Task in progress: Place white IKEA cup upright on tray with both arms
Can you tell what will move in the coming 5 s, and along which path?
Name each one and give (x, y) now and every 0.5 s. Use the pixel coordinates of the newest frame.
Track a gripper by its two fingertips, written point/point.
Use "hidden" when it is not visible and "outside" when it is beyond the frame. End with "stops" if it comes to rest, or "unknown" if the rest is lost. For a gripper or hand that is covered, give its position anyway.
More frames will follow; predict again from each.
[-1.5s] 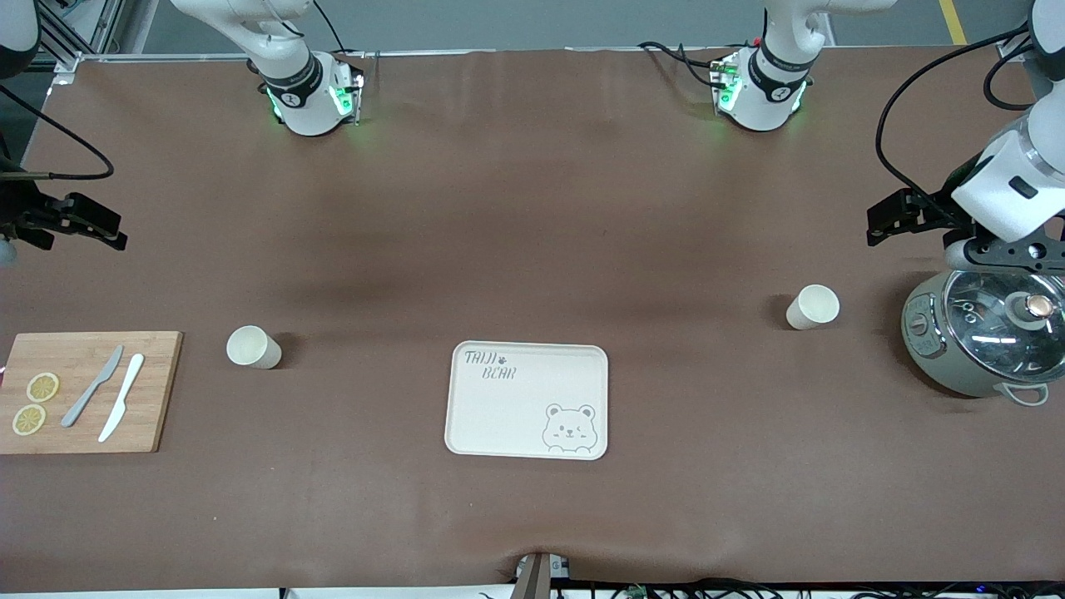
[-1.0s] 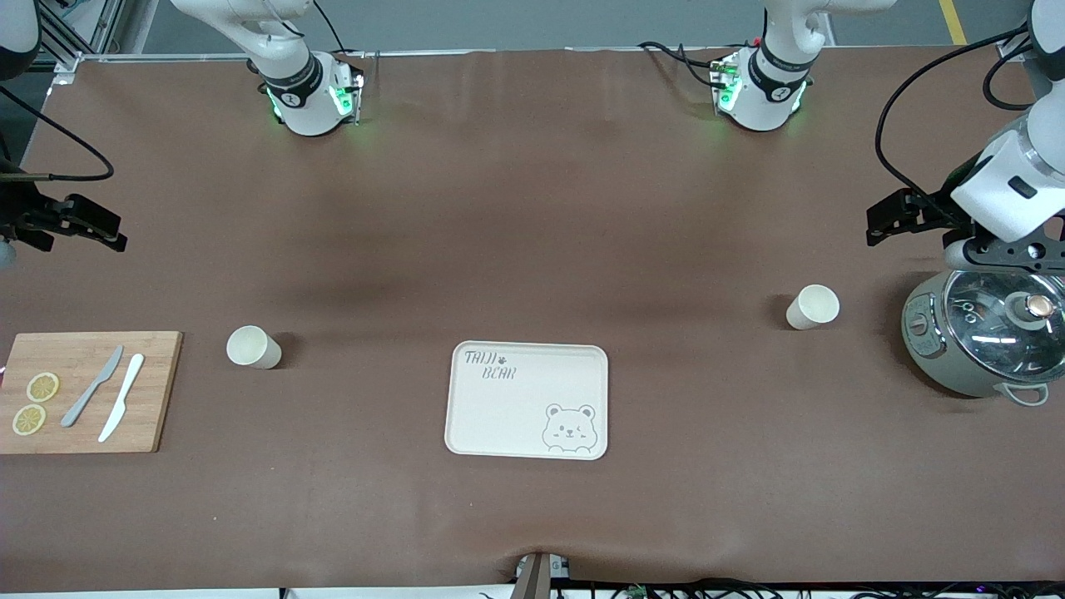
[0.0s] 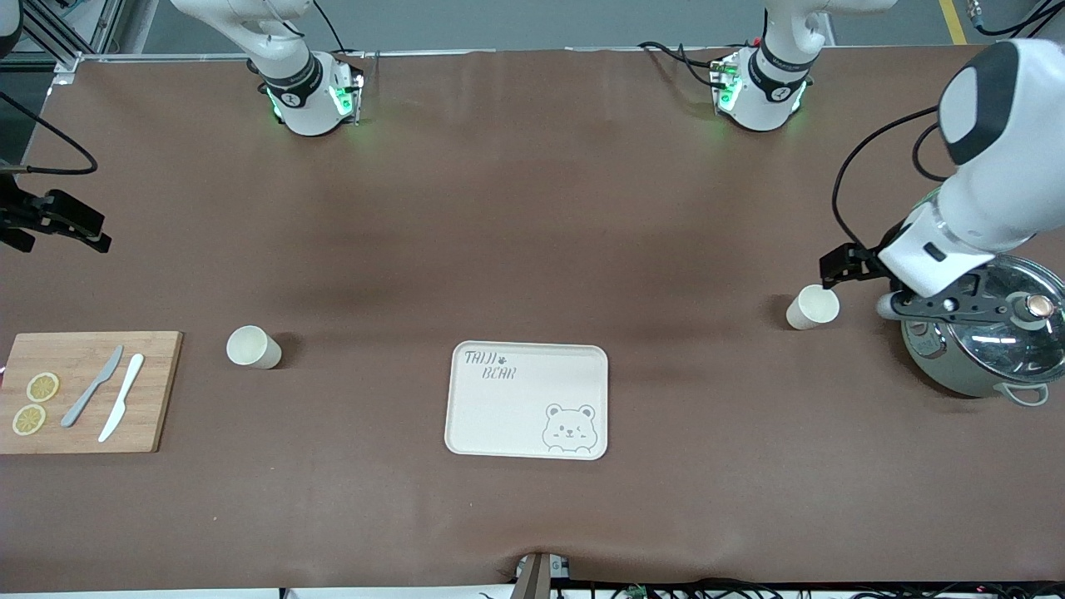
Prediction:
white cup: (814, 306) (814, 306) (814, 306) (814, 306) (814, 306) (814, 306) (814, 306) (814, 306) (812, 308) (806, 316) (803, 330)
robot's left gripper: (827, 284)/(890, 288) (798, 297)/(854, 302) (783, 298)/(835, 302) (797, 302)/(847, 306) (783, 308)/(831, 313) (774, 307)/(820, 311) (771, 303)/(816, 307) (769, 301)/(813, 306) (778, 305)/(798, 307) (790, 313)/(791, 313) (790, 329)/(791, 329)
robot's right gripper: (36, 247)/(106, 247) (42, 245)/(112, 245) (52, 260)/(120, 261) (68, 270)/(133, 271) stops

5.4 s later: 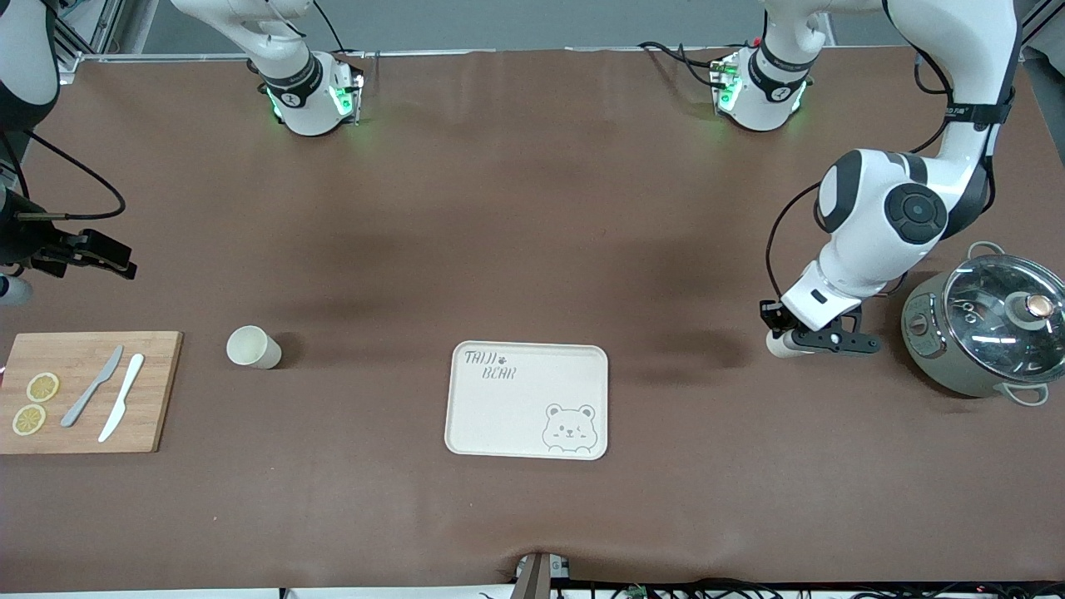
white cup: (789, 336) (750, 326) (719, 333) (686, 341) (651, 352) (621, 362) (596, 363) (586, 362) (577, 361) stops
robot's left gripper: (776, 335)/(778, 335) (737, 324)/(739, 324) (690, 323)/(692, 323) (666, 347)/(668, 347) (625, 362)/(627, 362) (598, 375)/(599, 374) (570, 369)/(571, 369) (562, 365)/(563, 365) stops
robot's right gripper: (67, 272)/(132, 273) (68, 272)/(132, 273) (68, 272)/(133, 273) (71, 271)/(135, 273) (71, 271)/(135, 273) (71, 271)/(135, 273) (71, 271)/(135, 273) (70, 275)/(134, 277) (102, 310)/(162, 310) (117, 338)/(172, 336) (141, 355)/(193, 353)

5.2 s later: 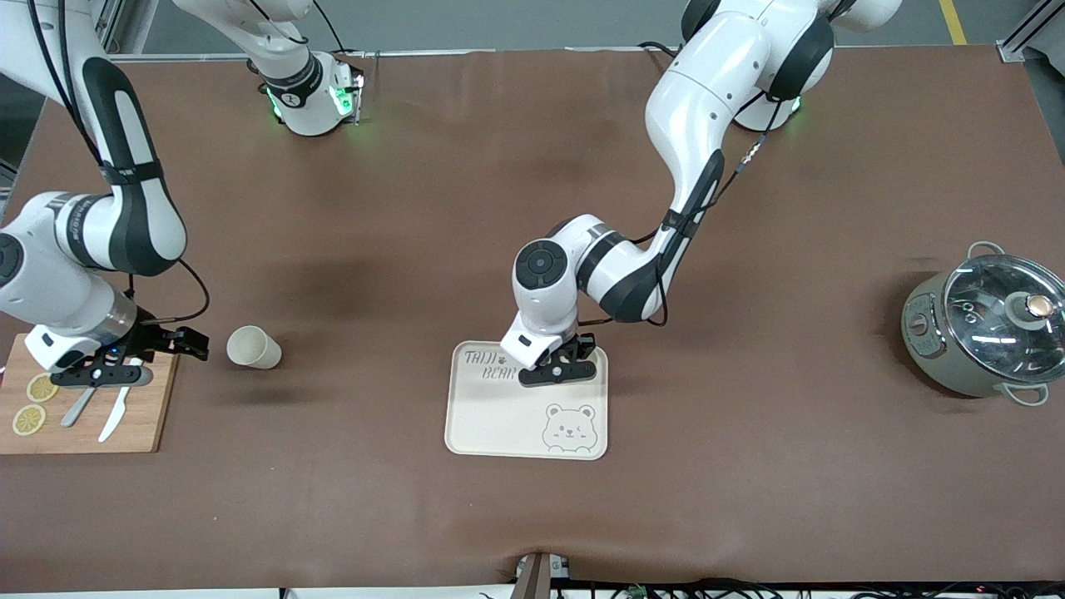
white cup: (253, 348) (253, 348) (253, 348) (253, 348) (253, 348) (251, 347) (247, 346) (246, 346) (232, 341) (276, 331) (323, 321)
robot's left gripper: (548, 366)/(568, 363) (545, 366)/(570, 363) (551, 361)/(576, 357) (559, 347)/(585, 343) (566, 321)/(594, 317) (597, 272)/(631, 269) (646, 252)/(715, 250) (739, 279)/(813, 283) (854, 312)/(932, 321) (920, 326)/(1000, 338) (943, 329)/(1022, 339)
robot's right gripper: (154, 358)/(203, 356) (170, 358)/(218, 355) (185, 356)/(231, 354) (200, 349)/(245, 346) (207, 351)/(251, 348) (217, 352)/(248, 350) (231, 352)/(237, 351) (233, 352)/(235, 352) (219, 346)/(221, 346) (221, 328)/(223, 328) (277, 319)/(279, 319)

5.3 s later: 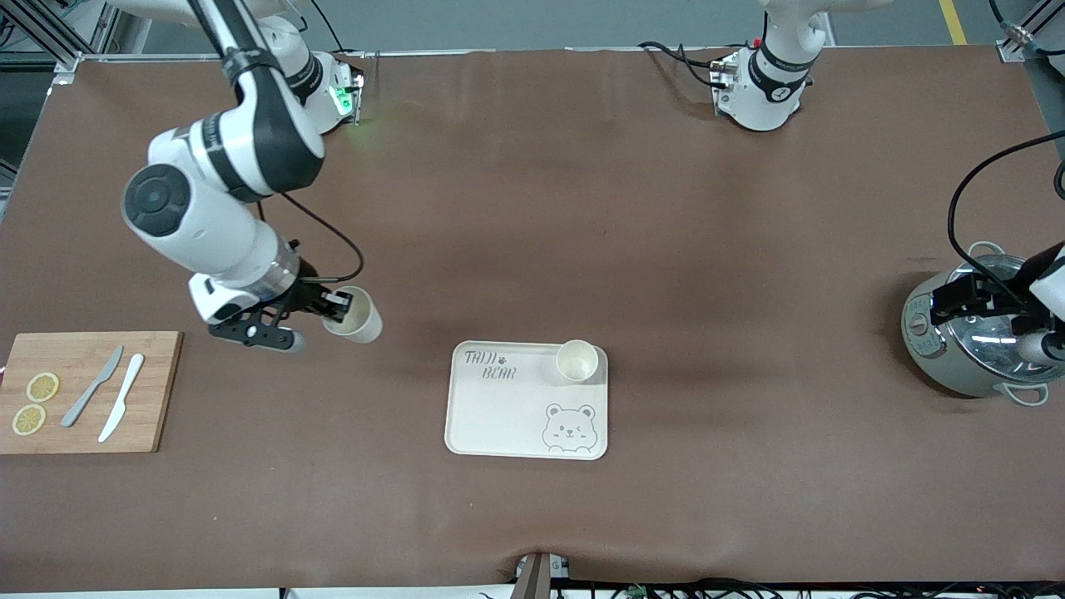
white cup: (353, 314) (412, 344) (464, 373) (472, 385) (478, 387) (479, 389) stops
robot's left gripper: (936, 319)/(1011, 328) (926, 273)/(997, 279) (925, 229)/(997, 234) (919, 219)/(989, 223) (913, 215)/(982, 218) (915, 211)/(983, 212) stops
robot's right gripper: (339, 316)/(341, 316) (414, 336)/(416, 336) (451, 374)/(453, 374) (461, 386)/(463, 387) (466, 386)/(467, 387) (467, 387)/(469, 388) (468, 388)/(470, 389) (456, 384)/(484, 393) (446, 386)/(487, 399) (434, 367)/(479, 381) (326, 281)/(384, 290)

